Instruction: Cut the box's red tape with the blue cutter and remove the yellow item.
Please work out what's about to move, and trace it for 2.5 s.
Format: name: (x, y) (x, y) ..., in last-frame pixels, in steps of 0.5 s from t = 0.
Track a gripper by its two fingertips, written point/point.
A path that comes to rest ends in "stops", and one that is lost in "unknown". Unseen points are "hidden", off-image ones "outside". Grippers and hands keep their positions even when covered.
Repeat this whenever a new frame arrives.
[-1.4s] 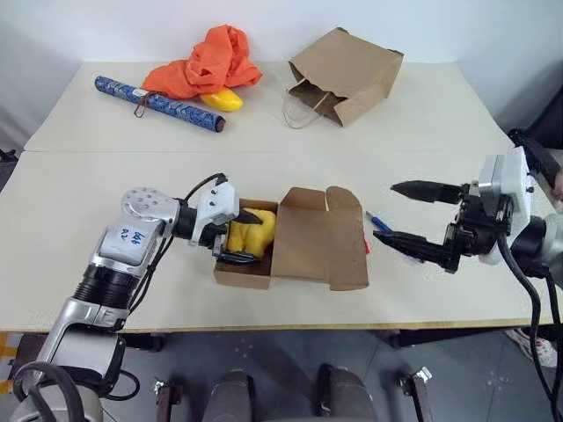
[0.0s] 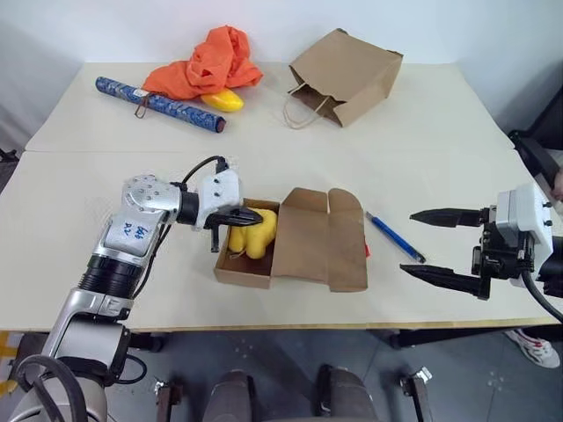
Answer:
yellow plush toy: (252, 232) (253, 232) (255, 231) (258, 211) (236, 155) (123, 194)
left gripper: (255, 215)/(263, 220) (259, 216)/(265, 235) (261, 217)/(265, 244) (258, 202)/(264, 211) (233, 144)/(240, 152) (128, 178)/(138, 192)
right gripper: (410, 216)/(399, 266) (408, 216)/(397, 264) (408, 217)/(396, 263) (408, 214)/(397, 262) (414, 194)/(404, 243) (415, 170)/(410, 212)

